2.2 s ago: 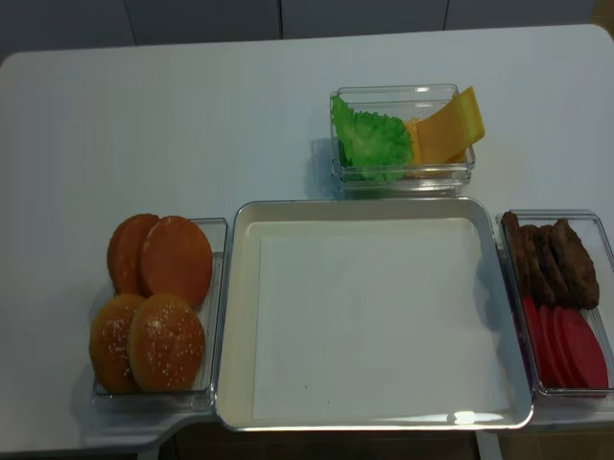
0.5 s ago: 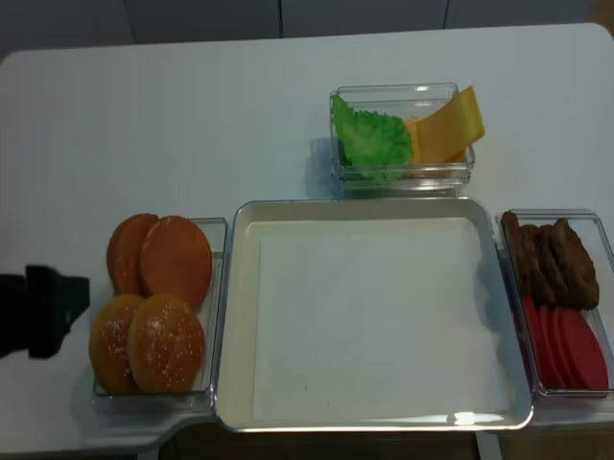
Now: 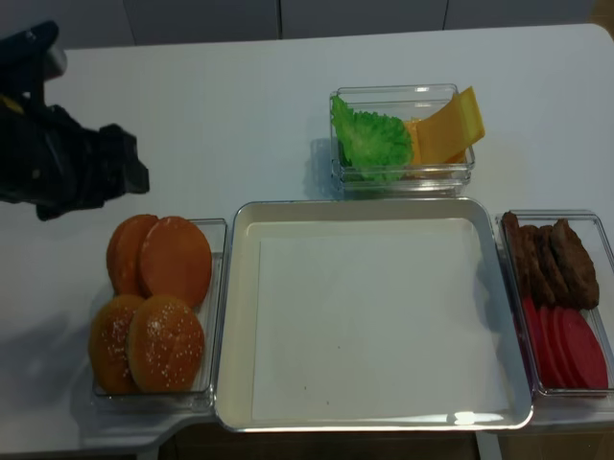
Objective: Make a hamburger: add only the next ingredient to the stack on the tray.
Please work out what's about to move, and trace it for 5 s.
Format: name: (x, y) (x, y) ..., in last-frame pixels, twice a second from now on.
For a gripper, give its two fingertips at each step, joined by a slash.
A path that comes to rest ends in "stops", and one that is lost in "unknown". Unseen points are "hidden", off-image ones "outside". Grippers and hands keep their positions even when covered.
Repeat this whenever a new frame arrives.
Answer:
plain bottom bun: (137, 257) (137, 257) (137, 257) (138, 258) (140, 259) (136, 239) (133, 183) (180, 158) (276, 191) (346, 232) (361, 263)
black robot gripper: (147, 180)/(127, 186) (134, 213)/(117, 218) (136, 230)/(117, 239) (137, 239)/(121, 248) (133, 242)/(123, 248) (127, 220)/(117, 226) (122, 163)/(113, 169) (170, 148)/(160, 153) (272, 192)/(261, 191) (350, 234)/(339, 223) (366, 268)/(354, 254)

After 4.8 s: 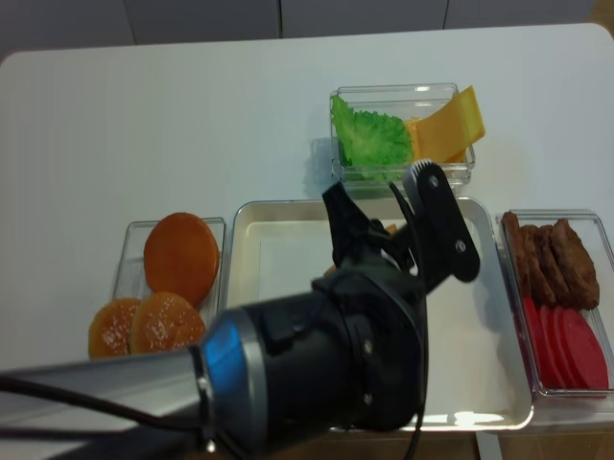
plain bottom bun: (360, 255) (363, 278) (360, 283) (361, 284) (366, 300) (369, 312) hidden (369, 312) stops
black robot gripper: (365, 261)/(353, 246) (367, 284)/(356, 269) (365, 288)/(353, 273) (366, 290)/(354, 274) (377, 305)/(351, 272) (381, 302)/(354, 269) (365, 278)/(339, 257) (280, 228)/(256, 227) (131, 177)/(107, 183) (43, 295)/(19, 314) outside

